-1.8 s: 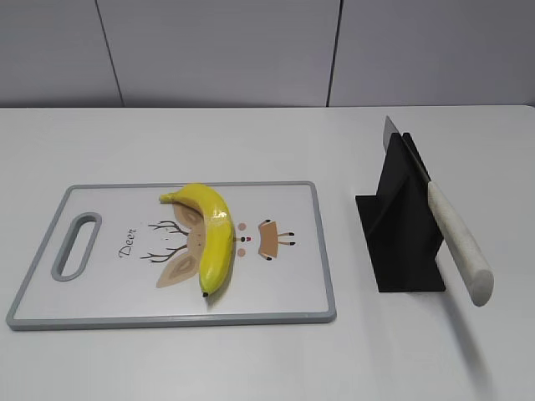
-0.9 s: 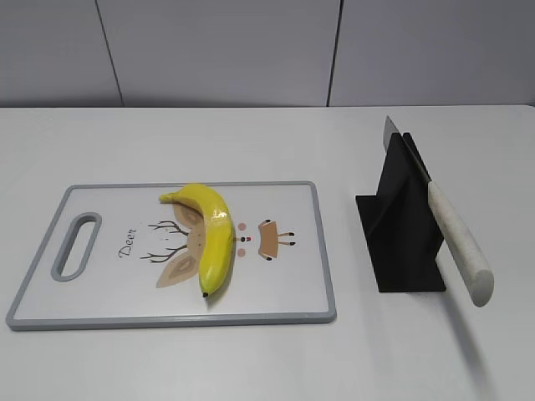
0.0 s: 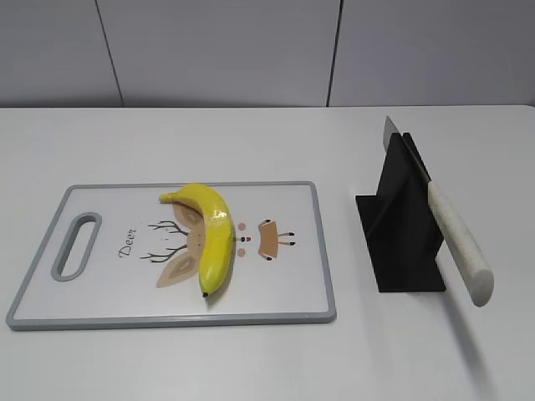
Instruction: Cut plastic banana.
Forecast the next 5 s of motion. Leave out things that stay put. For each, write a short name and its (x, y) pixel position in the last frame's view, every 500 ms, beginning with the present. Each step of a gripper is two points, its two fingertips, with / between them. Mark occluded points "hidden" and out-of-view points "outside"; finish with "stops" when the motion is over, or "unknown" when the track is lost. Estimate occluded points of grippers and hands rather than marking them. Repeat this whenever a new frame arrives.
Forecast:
white-handled kitchen knife: (442, 212) (442, 212) (442, 212) (442, 212) (442, 212) (442, 212) (442, 212) (442, 212) (443, 211) (446, 205) (457, 183)
robot's right gripper: outside outside outside outside (464, 211)/(514, 198) (452, 254)/(499, 241) (438, 254)/(477, 246) (439, 255)/(476, 247) (451, 269)/(470, 265) (456, 256)/(475, 254) (482, 227)/(502, 224)

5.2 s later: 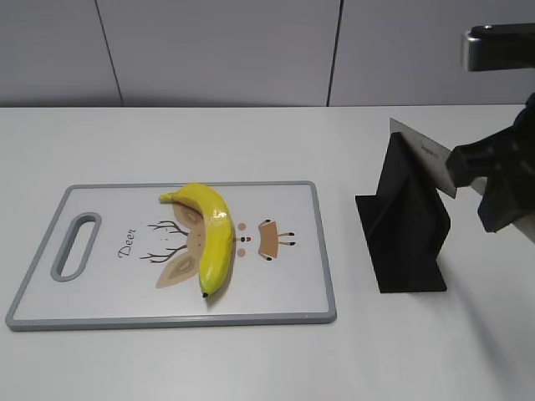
white-handled kitchen knife: (461, 175) (473, 150) (487, 77) (456, 28) (383, 32) (304, 97) (247, 122) (219, 132) (211, 144) (212, 144) (222, 152)
robot's left gripper: outside outside outside outside outside outside (96, 60)/(100, 108) (127, 118)/(126, 158) (133, 142)/(132, 161) (132, 160)/(132, 165) (145, 170)/(145, 171)
robot's right gripper: (492, 216)/(512, 214) (529, 171)/outside outside outside (422, 60)/(435, 51) (378, 114)/(382, 102) (318, 128)/(318, 118) (305, 124)/(304, 114) (299, 136)/(297, 127) (300, 135)/(299, 126) (314, 147)/(313, 138)

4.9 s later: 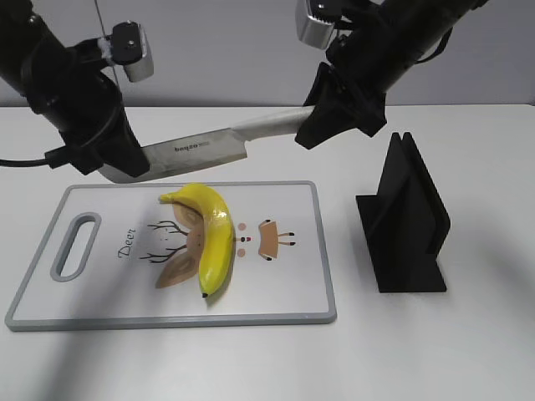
white-handled kitchen knife: (219, 146) (238, 182) (241, 205) (242, 205) (241, 157) (234, 107) (236, 96) (261, 96) (275, 86) (341, 53) (404, 30)
robot's left gripper: (138, 165)/(138, 167) (162, 194)/(162, 195) (167, 223)/(167, 224) (168, 220)/(168, 221) (160, 172)/(160, 173) (135, 111)/(135, 112) (131, 91)/(131, 102) (131, 62)/(133, 110) (46, 24)/(80, 62) outside outside
robot's right gripper: (307, 141)/(307, 131) (323, 184)/(322, 175) (321, 213)/(321, 205) (322, 214)/(321, 205) (331, 162)/(330, 152) (346, 110)/(345, 99) (349, 106)/(348, 95) (354, 104)/(353, 93) (354, 103)/(358, 95) (362, 105)/(372, 103) (453, 25)/(469, 24)

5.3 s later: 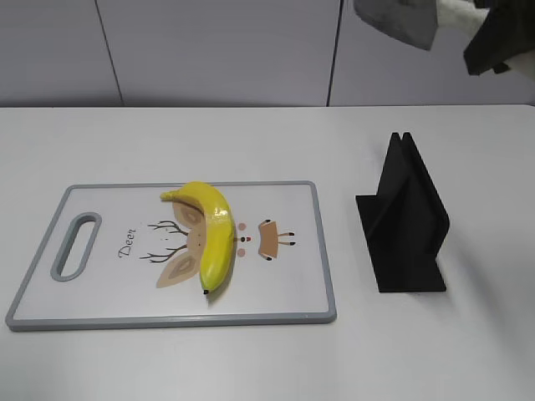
white-handled kitchen knife: (443, 24) (465, 107) (464, 121) (458, 136) (454, 160) (454, 192) (453, 206) (446, 221) stops
robot's right gripper: (481, 60)/(499, 59) (490, 146)/(507, 147) (487, 160)/(505, 161) (477, 163)/(495, 164) (462, 195)/(480, 197) (473, 239)/(490, 241) (461, 243)/(490, 245) (418, 220)/(478, 226) (497, 155)/outside outside outside

